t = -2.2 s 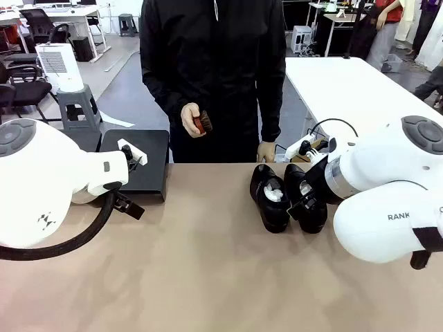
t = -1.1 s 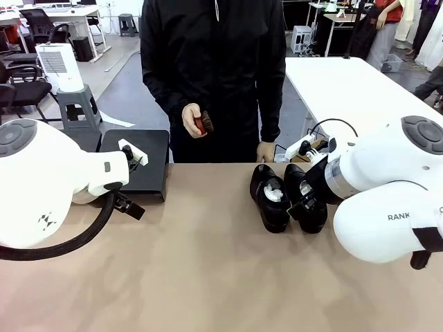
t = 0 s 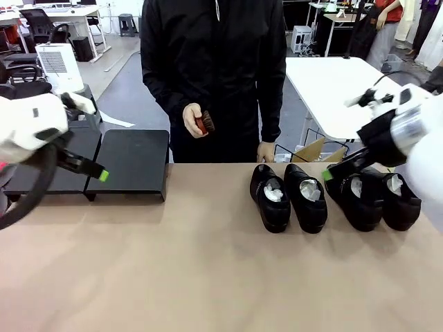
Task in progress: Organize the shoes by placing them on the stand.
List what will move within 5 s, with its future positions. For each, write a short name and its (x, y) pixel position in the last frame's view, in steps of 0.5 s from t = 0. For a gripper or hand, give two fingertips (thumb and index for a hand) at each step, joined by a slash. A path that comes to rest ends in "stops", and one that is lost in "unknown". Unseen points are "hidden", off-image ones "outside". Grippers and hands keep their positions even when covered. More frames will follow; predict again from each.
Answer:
black leather shoe: (270, 199) (270, 199) (270, 199) (267, 187) (257, 149) (248, 114) (245, 107) (241, 101) (239, 99) (238, 99) (237, 92)
wooden shoe brush: (205, 123) (204, 123) (199, 121) (194, 119) (189, 117) (188, 111) (202, 101) (216, 90) (225, 85) (226, 87) (223, 83)
hand on the left: (199, 116)/(202, 133) (198, 116)/(201, 133) (192, 114)/(195, 131) (187, 112)/(190, 129) (182, 111)/(187, 127) (184, 104)/(187, 120) (201, 92)/(201, 107) (219, 80)/(215, 94) (231, 74)/(224, 87) (231, 75)/(223, 89) (229, 71)/(221, 86)
hand on the right: (259, 160)/(268, 163) (257, 145)/(272, 154) (255, 169)/(281, 173) (253, 173)/(284, 178) (250, 129)/(262, 149) (247, 95)/(239, 130) (249, 88)/(241, 123) (251, 82)/(243, 116) (250, 78)/(245, 112) (252, 79)/(246, 112) (258, 79)/(243, 107)
robot's left gripper: (102, 176)/(73, 165) (75, 166)/(52, 162) (67, 161)/(46, 164) stops
robot's right gripper: (353, 161)/(327, 174) (393, 160)/(372, 167) (404, 163)/(387, 166) (406, 165)/(388, 167) (407, 165)/(389, 167) (411, 162)/(389, 165) (419, 161)/(388, 167) (421, 159)/(390, 164) (417, 160)/(386, 168) (392, 175)/(363, 184) (388, 180)/(359, 188)

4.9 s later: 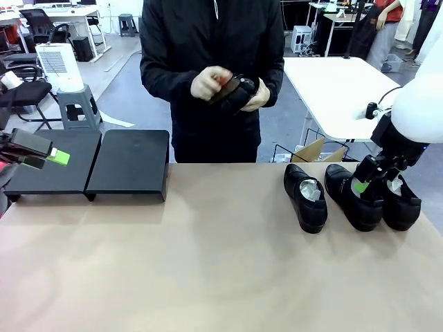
black leather shoe: (237, 95) (238, 84) (236, 89) (233, 102) (233, 106) (232, 110) (232, 115) (233, 123) (234, 126) (237, 121) (240, 106)
black leather shoe: (354, 197) (354, 197) (354, 197) (354, 197) (354, 197) (354, 197) (354, 197) (354, 197) (353, 194) (353, 176) (357, 159)
wooden shoe brush: (223, 86) (223, 73) (219, 77) (223, 90) (223, 96) (223, 103) (226, 109) (235, 114) (235, 121) (232, 117) (224, 99)
hand on the left: (228, 73)/(220, 89) (229, 64)/(222, 79) (226, 71)/(215, 84) (238, 87)/(221, 93) (239, 94)/(222, 99) (240, 101)/(224, 106) (242, 108)/(226, 111) (244, 116)/(230, 116) (245, 123)/(231, 125) (238, 116)/(226, 122) (227, 87)/(231, 104)
hand on the right: (259, 79)/(242, 109) (254, 77)/(247, 98) (243, 80)/(245, 99) (246, 93)/(245, 107) (244, 94)/(245, 110) (241, 96)/(246, 114) (240, 97)/(248, 118) (241, 99)/(249, 122) (240, 101)/(250, 125) (239, 102)/(253, 122) (247, 90)/(252, 113)
robot's right gripper: (388, 180)/(359, 188) (386, 181)/(357, 190) (393, 176)/(363, 181) (388, 182)/(363, 185) (378, 188)/(360, 190) (378, 191)/(360, 193) (379, 198)/(360, 200) (373, 201)/(365, 202) (371, 202)/(369, 202) (371, 179)/(369, 179) (376, 167)/(374, 167)

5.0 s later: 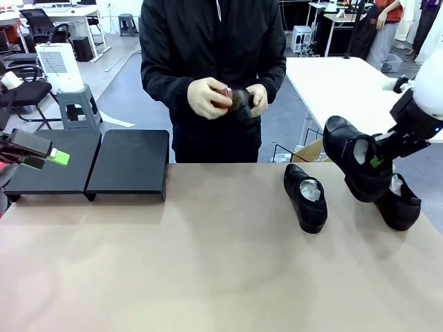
black leather shoe: (240, 106) (243, 98) (251, 98) (263, 92) (276, 86) (271, 85) (285, 88) (283, 90) (276, 91) (277, 91) (278, 88)
black leather shoe: (357, 159) (363, 150) (323, 192) (292, 214) (260, 237) (215, 260) (217, 266) stops
wooden shoe brush: (224, 99) (233, 95) (237, 76) (236, 79) (235, 82) (248, 74) (239, 80) (238, 83) (246, 82) (245, 89) (247, 83)
hand on the left: (227, 87)/(231, 104) (232, 84)/(233, 94) (244, 67)/(237, 80) (240, 69)/(236, 82) (236, 71)/(235, 83) (248, 62)/(251, 73) (239, 68)/(242, 80) (245, 73)/(237, 85) (260, 68)/(251, 79) (260, 75)/(252, 86) (261, 68)/(253, 81)
hand on the right: (247, 90)/(252, 113) (256, 80)/(249, 111) (267, 81)/(259, 109) (267, 72)/(256, 105) (268, 62)/(253, 101) (262, 64)/(246, 90) (275, 65)/(258, 103) (277, 71)/(271, 112) (270, 75)/(275, 114) (269, 77)/(281, 112) (269, 72)/(273, 110)
robot's right gripper: (376, 167)/(374, 167) (382, 160)/(380, 159) (344, 202)/(342, 202) (294, 233)/(292, 233) (282, 246)/(280, 246) (232, 272)/(230, 272) (234, 277)/(229, 277) (245, 271)/(220, 268) (254, 267)/(213, 263) (254, 268)/(214, 265) (256, 254)/(217, 251)

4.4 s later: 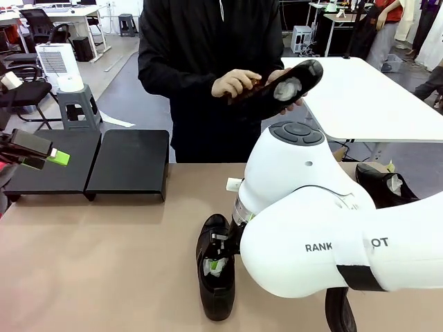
black leather shoe: (277, 91) (278, 88) (279, 86) (277, 82) (276, 77) (282, 73) (282, 76) (277, 89) (281, 90) (285, 91) (277, 87)
wooden shoe brush: (244, 91) (247, 84) (250, 77) (251, 73) (253, 70) (258, 67) (253, 68) (252, 75) (251, 82) (250, 88) (235, 91)
hand on the left: (260, 77)/(251, 87) (261, 70)/(253, 82) (262, 63)/(255, 76) (261, 58)/(255, 72) (261, 56)/(256, 70) (264, 58)/(259, 73) (263, 57)/(257, 71) (270, 59)/(261, 71) (268, 67)/(259, 79) (265, 75)/(258, 87) (236, 81)/(240, 96)
hand on the right: (269, 78)/(282, 112) (269, 73)/(274, 110) (269, 68)/(266, 109) (269, 63)/(258, 99) (267, 58)/(252, 88) (268, 54)/(257, 86) (274, 58)/(263, 91) (273, 68)/(264, 113) (276, 71)/(270, 114) (278, 75)/(277, 114) (268, 70)/(259, 102)
robot's left gripper: (66, 161)/(44, 164) (66, 161)/(44, 164) (66, 161)/(44, 164) (66, 161)/(44, 164) (66, 161)/(44, 164) (66, 161)/(44, 164) (70, 162)/(48, 164) (124, 168)/(99, 174) (126, 169)/(100, 175) (234, 268)/(195, 276) (247, 279)/(207, 286)
robot's right gripper: (254, 268)/(214, 265) (253, 265)/(214, 262) (329, 191)/(289, 189) (333, 192)/(293, 191) (435, 162)/(394, 164) outside/(435, 166) outside/(427, 166) stops

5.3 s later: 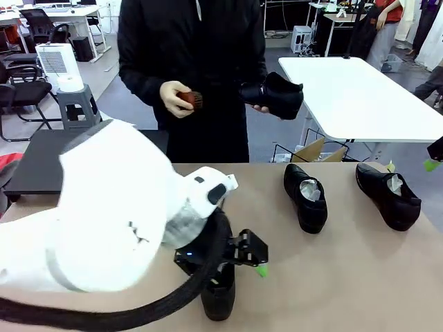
black leather shoe: (273, 95) (252, 102) (256, 106) (264, 178) (267, 198) stops
black leather shoe: (216, 266) (216, 266) (216, 266) (216, 266) (216, 266) (216, 266) (216, 266) (216, 267) (217, 267) (216, 268) (180, 234)
wooden shoe brush: (190, 100) (180, 112) (183, 109) (202, 111) (200, 111) (202, 111) (201, 112) (195, 111) (189, 110) (188, 109) (205, 109)
hand on the left: (190, 91)/(192, 107) (181, 103)/(184, 120) (183, 100)/(187, 116) (204, 103)/(205, 120) (201, 102)/(201, 119) (203, 102)/(204, 119) (201, 104)/(202, 121) (195, 103)/(197, 120) (189, 102)/(193, 119) (188, 102)/(192, 118) (205, 101)/(207, 118)
hand on the right: (266, 75)/(254, 107) (263, 82)/(240, 111) (251, 83)/(270, 95) (261, 158)/(282, 177) (269, 180)/(285, 195) (271, 182)/(286, 194) (268, 176)/(287, 194) (269, 165)/(285, 178) (270, 153)/(284, 161) (279, 145)/(295, 149) (287, 178)/(327, 190)
robot's left gripper: (264, 273)/(221, 278) (266, 262)/(223, 265) (264, 256)/(223, 262) (265, 267)/(224, 271) (270, 264)/(228, 268) (267, 265)/(226, 267) (261, 271)/(224, 273) (251, 274)/(235, 275) (238, 274)/(236, 274) (235, 273)/(233, 273) (205, 244)/(203, 244)
robot's right gripper: outside/(428, 167) outside/(428, 167) outside/(428, 167) outside/(428, 167) outside/(428, 167) outside/(428, 167) outside/(428, 167) outside outside stops

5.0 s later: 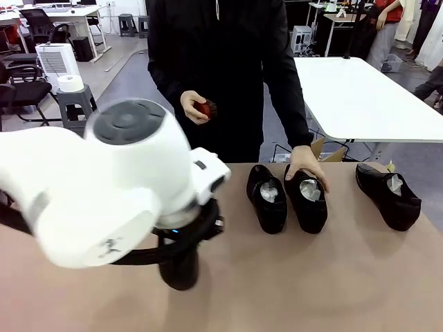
black leather shoe: (306, 198) (314, 192) (304, 121) (264, 104) (242, 99) (242, 93) (245, 86) (247, 86) (247, 85) (252, 80) (251, 72)
black leather shoe: (180, 234) (141, 205) (137, 197) (107, 141) (98, 124) (103, 132) (109, 139) (107, 143) (111, 148) stops
wooden shoe brush: (205, 109) (204, 111) (213, 111) (195, 110) (184, 112) (208, 94) (238, 71) (239, 73) (240, 71) (240, 69) (237, 66)
hand on the left: (205, 101)/(207, 118) (204, 102)/(206, 119) (212, 103)/(215, 120) (194, 102)/(198, 119) (184, 105)/(188, 121) (212, 84)/(211, 98) (248, 56)/(240, 68) (247, 59)/(239, 71) (245, 61)/(237, 74) (245, 59)/(238, 73) (240, 57)/(235, 71)
hand on the right: (287, 178)/(327, 190) (300, 176)/(334, 188) (302, 104)/(287, 137) (270, 96)/(255, 120) (238, 85)/(243, 114) (246, 79)/(244, 110) (264, 75)/(244, 104) (266, 77)/(248, 105) (265, 76)/(250, 104) (268, 77)/(249, 99) (263, 77)/(249, 92)
robot's left gripper: (205, 244)/(203, 244) (157, 215)/(154, 214) (150, 208)/(148, 208) (103, 137)/(101, 136) (108, 136)/(106, 136) (113, 146)/(111, 146) (118, 149)/(116, 149) (115, 152)/(113, 152) (120, 157)/(118, 156) (123, 157)/(116, 156) (130, 154)/(107, 149)

